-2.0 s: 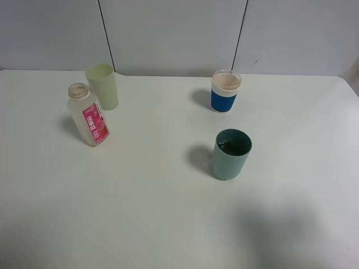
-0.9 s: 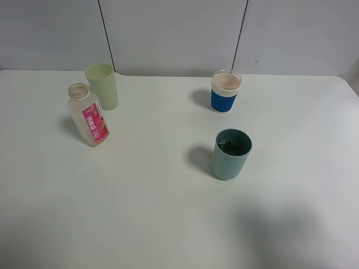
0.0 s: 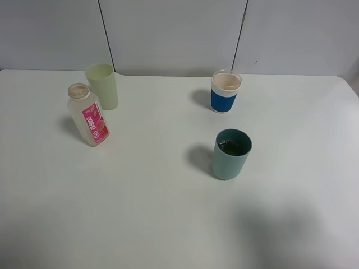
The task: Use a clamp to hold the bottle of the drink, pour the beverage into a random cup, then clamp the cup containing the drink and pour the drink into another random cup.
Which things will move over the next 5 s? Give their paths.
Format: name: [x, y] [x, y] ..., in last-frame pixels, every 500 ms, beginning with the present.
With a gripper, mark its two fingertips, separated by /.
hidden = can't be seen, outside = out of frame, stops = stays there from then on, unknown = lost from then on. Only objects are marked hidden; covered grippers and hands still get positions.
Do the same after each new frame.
black robot gripper: outside outside outside outside outside [271, 104]/[309, 80] [242, 116]/[284, 86] [236, 149]/[277, 117] [238, 168]/[278, 139] [233, 176]/[271, 148] [225, 183]/[260, 155]

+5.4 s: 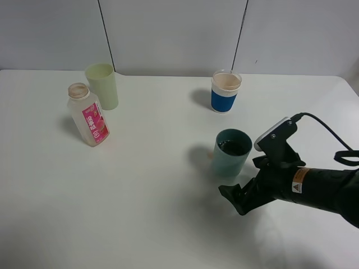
teal plastic cup: [231, 154] [231, 154] [231, 154] [229, 154] [229, 154] [243, 159] [272, 140] [275, 130] [265, 112] [281, 103] [305, 87]
black robot gripper: [219, 188]/[253, 160] [211, 175]/[246, 149] [208, 170]/[245, 146] [213, 166]/[241, 149] [213, 166]/[241, 149] [223, 169]/[255, 152] [248, 147]/[276, 136] [252, 136]/[276, 126] [244, 119]/[265, 108] [261, 108]/[280, 99] [285, 92]/[302, 82]

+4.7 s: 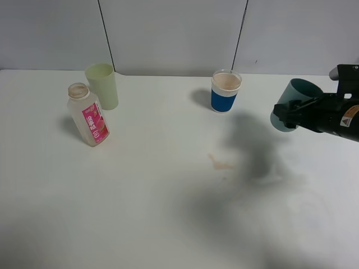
teal plastic cup: [294, 105] [313, 72] [310, 49] [286, 49] [262, 48] [252, 47] [251, 46] [252, 45] [253, 44] stops
black robot gripper: [275, 109]/[293, 101] [293, 78]/[310, 68] [291, 56]/[308, 44] [267, 59]/[286, 44] [244, 63]/[265, 43] [236, 64]/[257, 41] [238, 63]/[255, 39] [241, 62]/[254, 36] [243, 63]/[253, 35] stops

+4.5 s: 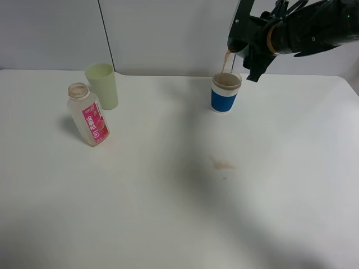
teal plastic cup: [254, 43] [255, 43] [256, 43] [257, 42] [258, 42] [259, 41] [260, 41] [260, 41] [260, 41] [253, 41] [248, 37]
black robot gripper: [245, 63]/[252, 34] [246, 62]/[253, 33] [247, 62]/[253, 32] [249, 62]/[253, 31] [251, 62]/[254, 30] [252, 61]/[254, 29] [254, 61]/[254, 29] [254, 61]/[254, 29] [254, 61]/[254, 29] [248, 61]/[247, 28] [244, 58]/[241, 25]

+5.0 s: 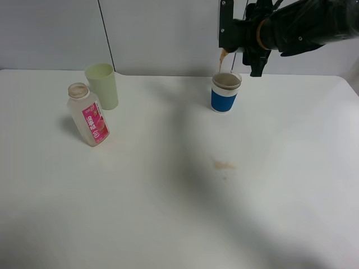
teal plastic cup: [247, 37] [249, 36] [251, 36] [252, 35] [253, 34] [253, 33] [245, 23] [232, 10] [179, 2] [143, 31] [134, 76]
black robot gripper: [244, 58]/[241, 25] [248, 57]/[242, 24] [253, 56]/[243, 24] [257, 55]/[244, 24] [260, 54]/[243, 24] [262, 53]/[242, 24] [245, 41]/[238, 17] [221, 24]/[234, 7] [165, 7]/[187, 1] [130, 38]/[152, 29] [122, 92]/[144, 73]

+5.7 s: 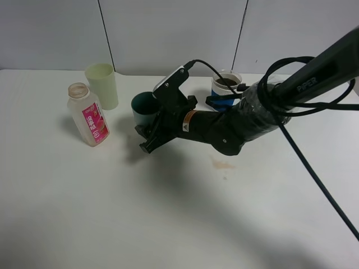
teal plastic cup: [149, 115] [151, 122] stops
black robot gripper: [136, 128]/[160, 110] [137, 133]/[163, 116] [136, 134]/[166, 114] [136, 135]/[168, 112] [134, 121]/[168, 98] [147, 87]/[181, 67] [213, 34]/[243, 19] [291, 22]/[314, 4] outside outside outside

